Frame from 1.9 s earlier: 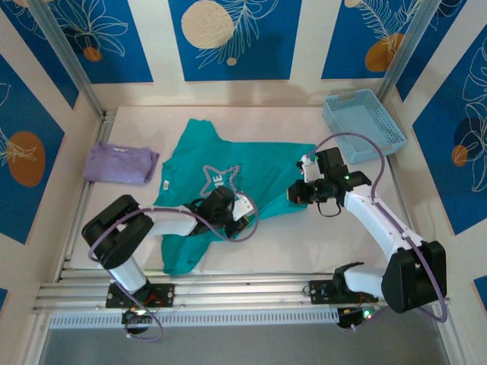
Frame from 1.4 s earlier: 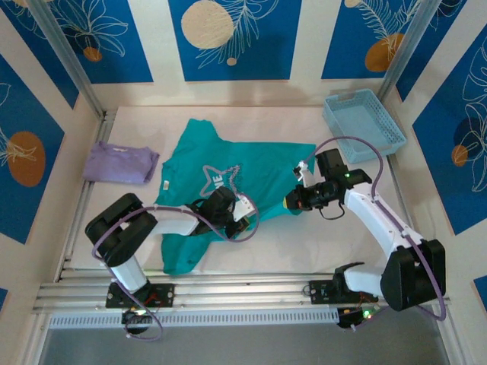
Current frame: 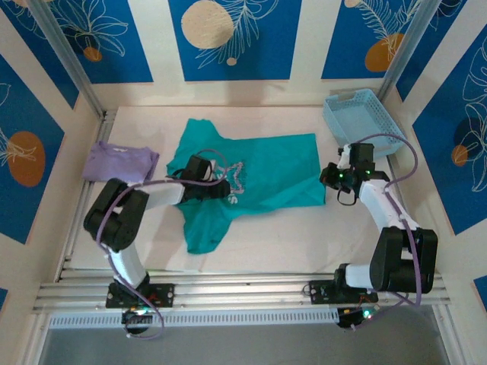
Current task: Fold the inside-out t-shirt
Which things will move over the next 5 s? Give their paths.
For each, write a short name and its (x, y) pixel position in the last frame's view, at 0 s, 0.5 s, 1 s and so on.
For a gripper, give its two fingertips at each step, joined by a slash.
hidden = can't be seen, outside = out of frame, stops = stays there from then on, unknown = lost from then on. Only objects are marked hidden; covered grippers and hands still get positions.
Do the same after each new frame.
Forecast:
teal t-shirt: (237, 177) (238, 172) (238, 170) (238, 170) (238, 170) (238, 169) (240, 162) (240, 165) (240, 167) (222, 158) (219, 177)
robot's left gripper: (215, 191)/(227, 190) (196, 194)/(210, 193) (185, 237)/(196, 235) (192, 238)/(201, 237) (197, 242)/(204, 242) (196, 238)/(196, 238) (155, 166)/(155, 166) (90, 112)/(90, 112) (144, 90)/(144, 90) (104, 88)/(104, 88) (69, 81)/(69, 81)
robot's right gripper: (323, 176)/(323, 176) (325, 169)/(325, 169) (318, 172)/(318, 172) (318, 172)/(318, 172) (317, 173)/(317, 173) (318, 172)/(318, 172) (341, 143)/(341, 143) (377, 131)/(377, 131) (344, 109)/(344, 109) (358, 107)/(358, 107) (386, 119)/(386, 119)

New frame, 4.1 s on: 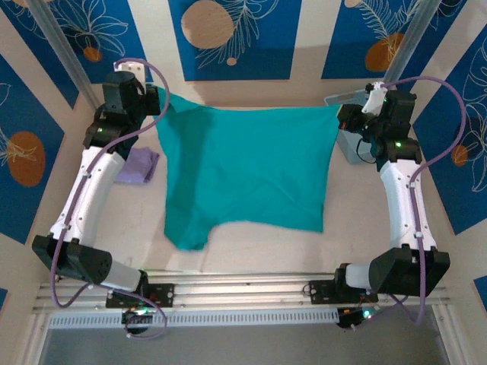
teal t-shirt: (240, 167) (217, 155) (224, 191) (233, 190) (234, 182) stops
robot's left gripper: (144, 88)/(144, 88) (83, 94)/(83, 94) (94, 71)/(94, 71) (177, 99)/(186, 99) (176, 131)/(192, 128) (183, 191)/(196, 186) (180, 204)/(195, 199) (180, 207)/(195, 202) (175, 231)/(189, 228) (173, 253)/(182, 251) (175, 254)/(175, 254)
robot's right gripper: (342, 109)/(342, 109) (366, 110)/(366, 110) (378, 112)/(378, 112) (320, 113)/(322, 113) (306, 131)/(316, 133) (315, 196)/(325, 201) (323, 222)/(331, 229) (320, 219)/(326, 225) (321, 218)/(321, 219) (321, 214)/(321, 214) (320, 213)/(321, 214)

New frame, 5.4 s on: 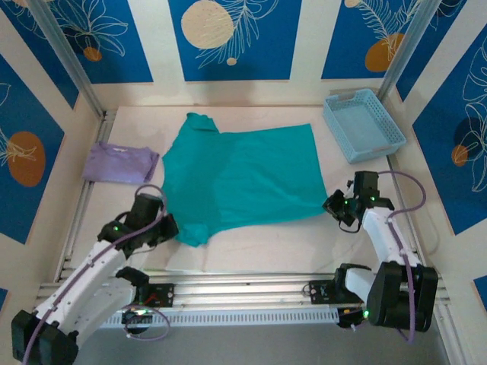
teal t-shirt: (234, 179) (236, 168) (235, 166) (235, 165) (236, 165) (237, 167) (240, 173) (243, 179) stops
robot's left gripper: (175, 230)/(175, 230) (176, 191)/(176, 191) (176, 175)/(176, 175) (172, 163)/(179, 159) (177, 178)/(188, 172) (183, 195)/(194, 190) (185, 210)/(197, 206) (179, 215)/(190, 210) (176, 217)/(187, 212) (180, 211)/(192, 206) (185, 193)/(196, 189)
robot's right gripper: (325, 206)/(327, 208) (321, 182)/(324, 184) (319, 178)/(321, 179) (317, 167)/(323, 171) (299, 171)/(307, 174) (307, 186)/(314, 189) (296, 189)/(306, 191) (208, 195)/(217, 186) (207, 194)/(208, 193) (222, 179)/(226, 178) (226, 181)/(234, 180)

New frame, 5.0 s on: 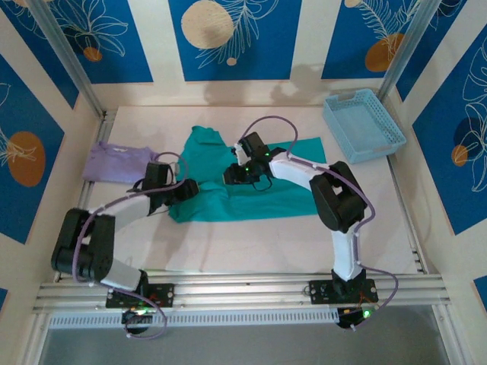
teal t-shirt: (246, 180) (246, 180) (246, 180) (245, 182) (244, 189) (243, 193) (242, 197) stops
robot's left gripper: (185, 193)/(196, 188) (192, 181)/(203, 176) (189, 177)/(200, 172) (192, 206)/(203, 201) (184, 223)/(195, 217) (176, 183)/(190, 177) (185, 145)/(195, 139) (191, 142)/(195, 139) stops
robot's right gripper: (226, 181)/(234, 180) (227, 179)/(235, 179) (253, 184)/(263, 184) (302, 193)/(317, 200) (308, 210)/(321, 220) (301, 177)/(318, 186) (304, 154)/(321, 162) (302, 156)/(318, 164) (305, 154)/(322, 161) (312, 155)/(324, 159) (314, 155)/(322, 157)

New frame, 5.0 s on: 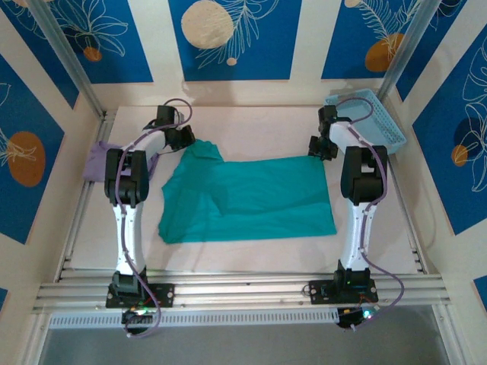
teal t-shirt: (241, 198) (241, 198) (242, 199) (243, 203) (244, 208) (245, 209) (245, 209) (245, 209) (245, 209) (246, 210) (249, 212)
robot's left gripper: (193, 141)/(193, 141) (192, 137)/(192, 137) (183, 141)/(183, 141) (174, 164)/(174, 164) (174, 189)/(174, 189) (170, 209)/(178, 204) (191, 191)/(202, 190) (204, 191)/(212, 190) (212, 220)/(220, 220) (207, 199)/(218, 199) (207, 211)/(221, 212)
robot's right gripper: (314, 155)/(322, 157) (318, 155)/(318, 155) (322, 150)/(322, 150) (326, 167)/(326, 167) (326, 181)/(326, 181) (313, 178)/(325, 180) (277, 179)/(289, 177) (277, 180)/(290, 178) (281, 180)/(294, 178) (278, 182)/(291, 179) (272, 180)/(288, 176)

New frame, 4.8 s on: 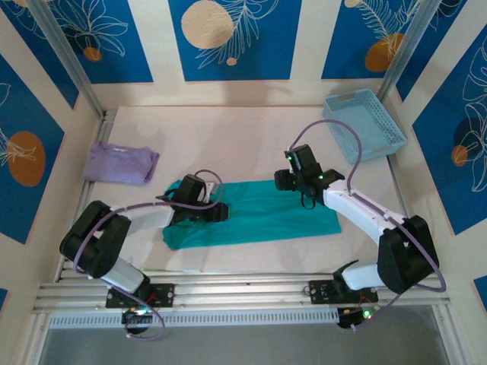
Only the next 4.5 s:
teal t-shirt: (249, 212) (249, 212) (249, 213) (249, 213) (250, 212) (246, 209) (221, 203) (195, 197) (211, 198) (215, 198)
robot's left gripper: (216, 213)/(227, 214) (173, 196)/(191, 193) (163, 212)/(182, 205) (178, 212)/(192, 210) (188, 210)/(191, 210) (185, 203)/(185, 203) (157, 179)/(157, 179) (138, 161)/(138, 161) (226, 181)/(230, 183) (209, 176)/(229, 180)
robot's right gripper: (280, 178)/(298, 175) (229, 201)/(238, 196) (210, 217)/(213, 216) (210, 217)/(213, 216) (210, 217)/(213, 216) (212, 205)/(223, 201) (245, 197)/(256, 195) (265, 194)/(277, 193) (274, 192)/(286, 192) (265, 195)/(277, 196)

